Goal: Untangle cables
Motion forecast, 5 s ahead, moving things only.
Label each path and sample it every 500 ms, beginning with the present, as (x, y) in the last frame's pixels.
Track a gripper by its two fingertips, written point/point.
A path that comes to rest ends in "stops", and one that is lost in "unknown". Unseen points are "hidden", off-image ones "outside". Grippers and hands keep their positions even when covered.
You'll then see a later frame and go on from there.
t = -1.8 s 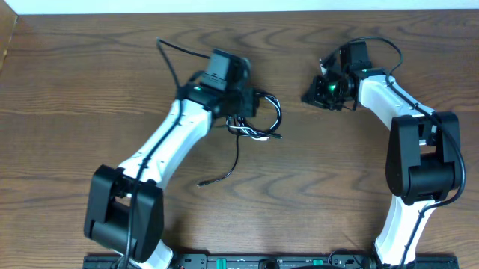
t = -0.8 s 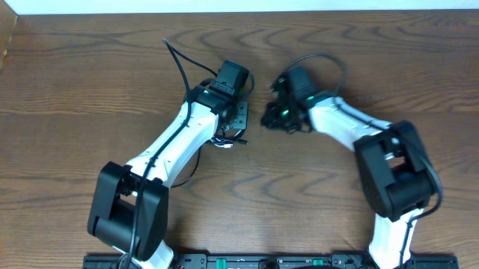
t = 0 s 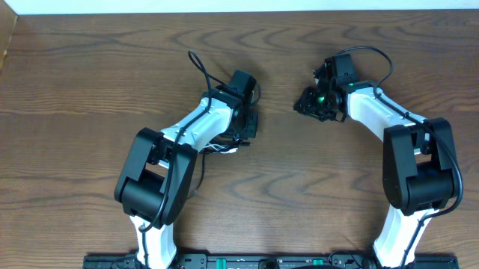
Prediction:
black cable: (225, 142) (229, 138) (233, 133) (236, 131) (234, 121) (223, 114) (246, 113) (269, 113) (267, 120) (227, 141) (222, 144)
white cable: (228, 139) (236, 131) (245, 123) (249, 117) (242, 120) (234, 114) (259, 109) (285, 104) (286, 109) (248, 128) (241, 136)
robot's left gripper: (245, 132)/(246, 132) (248, 120)/(249, 121) (260, 122)/(261, 123) (258, 122)/(259, 123) (245, 107)/(246, 108) (204, 91)/(205, 91) (173, 94)/(174, 93) (159, 97)/(160, 96) (179, 96)/(196, 90) (212, 91)/(231, 87) (226, 124)/(245, 118)
robot's right gripper: (295, 107)/(303, 110) (274, 97)/(283, 98) (274, 87)/(274, 89) (261, 96)/(262, 98) (265, 111)/(265, 111) (274, 117)/(274, 117) (295, 119)/(295, 119) (344, 111)/(344, 111) (327, 110)/(327, 110) (284, 126)/(284, 126) (277, 131)/(277, 131)

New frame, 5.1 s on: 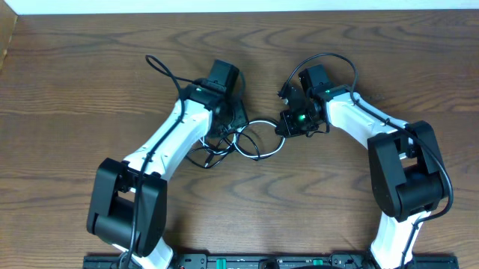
black cable: (222, 143) (226, 144) (230, 133) (228, 110) (214, 96) (204, 91) (207, 86) (214, 93) (224, 110) (235, 126) (239, 133)
white cable: (241, 137) (244, 138) (245, 130) (240, 113) (227, 101) (223, 97) (228, 90) (236, 94) (246, 107) (256, 120) (259, 127)
robot's left gripper: (225, 126)/(243, 119) (222, 128)/(240, 122) (229, 120)/(230, 119) (215, 71)/(216, 70) (181, 61)/(181, 60) (155, 60)/(155, 60) (157, 62)/(157, 61) (157, 69)/(158, 69) (156, 91)/(157, 90) (192, 91)/(195, 92) (211, 94)/(212, 95)
robot's right gripper: (277, 131)/(277, 131) (277, 131)/(277, 131) (277, 132)/(277, 132) (275, 129)/(275, 129) (276, 122)/(276, 122) (287, 118)/(287, 118) (316, 101)/(316, 101) (337, 79)/(338, 79) (320, 85)/(323, 85) (283, 88)/(289, 85) (258, 86)/(262, 86)

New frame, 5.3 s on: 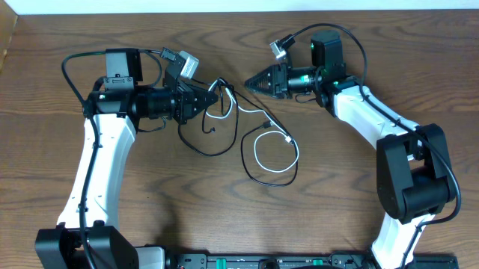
black cable: (239, 133) (240, 133) (241, 133) (241, 133) (240, 133) (240, 133) (238, 137) (235, 142) (234, 141) (240, 138) (249, 137)
robot's left gripper: (216, 95)/(217, 96) (216, 95)/(217, 96) (221, 94)/(221, 94) (224, 90)/(225, 90) (223, 89)/(224, 90) (221, 90)/(222, 90) (215, 99)/(216, 99) (210, 121)/(223, 118) (210, 123)/(212, 123) (223, 115)/(224, 115) (239, 110)/(239, 110)
robot's right gripper: (246, 84)/(248, 86) (236, 83)/(240, 94) (227, 77)/(230, 88) (225, 81)/(227, 88) (227, 86)/(227, 87) (234, 91)/(234, 91) (249, 104)/(249, 104) (239, 113)/(239, 113) (237, 115)/(241, 114) (241, 96)/(246, 97) (267, 76)/(272, 80)

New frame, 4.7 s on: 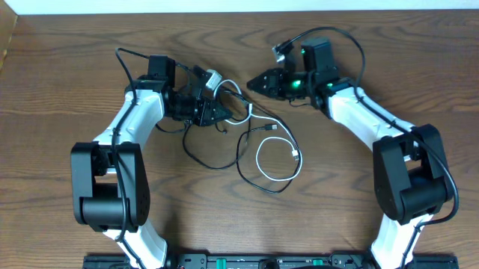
black cable: (244, 137) (252, 136) (256, 137) (249, 141) (245, 140) (240, 142) (236, 145) stops
white cable: (263, 132) (266, 129) (268, 129) (262, 141) (258, 142) (255, 143) (251, 144) stops
robot's left gripper: (231, 113)/(231, 113) (241, 107)/(241, 107) (248, 109)/(248, 110) (248, 108)/(248, 109) (209, 81)/(213, 86) (184, 88)/(193, 77) (187, 110)/(193, 98) (197, 106)/(197, 105) (197, 112)/(201, 101) (189, 121)/(194, 110) (204, 113)/(205, 112)
robot's right gripper: (248, 84)/(253, 86) (270, 81)/(274, 83) (270, 98)/(272, 97) (257, 115)/(257, 115) (255, 115)/(255, 115) (247, 118)/(247, 118) (243, 121)/(243, 121) stops

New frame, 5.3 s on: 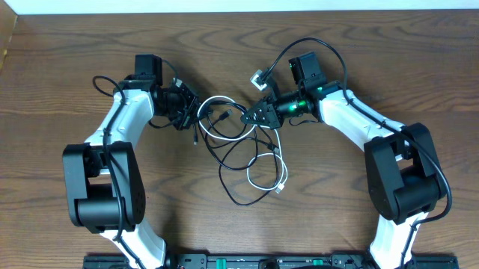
robot's left gripper: (213, 110)/(213, 109) (193, 111)/(195, 105) (193, 117)/(199, 103) (202, 110)/(202, 109) (209, 106)/(212, 100) (192, 102)/(198, 96) (201, 112)/(209, 111) (218, 119)/(218, 119) (217, 115)/(217, 115) stops
robot's right gripper: (242, 119)/(242, 119) (242, 119)/(243, 118) (243, 118)/(243, 118) (243, 118)/(243, 118) (242, 115)/(242, 115) (242, 115)/(242, 115) (242, 115)/(242, 115) (242, 115)/(242, 115) (247, 130)/(250, 127) (236, 109)/(241, 101) (233, 110)/(234, 110)

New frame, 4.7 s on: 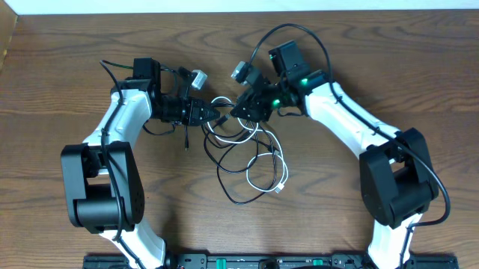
robot's left gripper: (219, 113)/(219, 114) (217, 112)/(218, 112) (213, 106)/(214, 106) (214, 106)/(214, 106) (220, 108)/(221, 108) (220, 108)/(221, 108) (220, 108)/(221, 108) (220, 108)/(221, 108) (222, 108)/(222, 108) (218, 104)/(218, 103) (211, 105)/(212, 105)
robot's right gripper: (232, 113)/(237, 104) (234, 111)/(234, 111) (244, 97)/(244, 97) (251, 102)/(255, 92) (245, 106)/(252, 95) (239, 109)/(243, 103) (237, 108)/(239, 104) (237, 112)/(239, 107) (237, 110)/(238, 109) (236, 115)/(236, 115) (244, 101)/(244, 101)

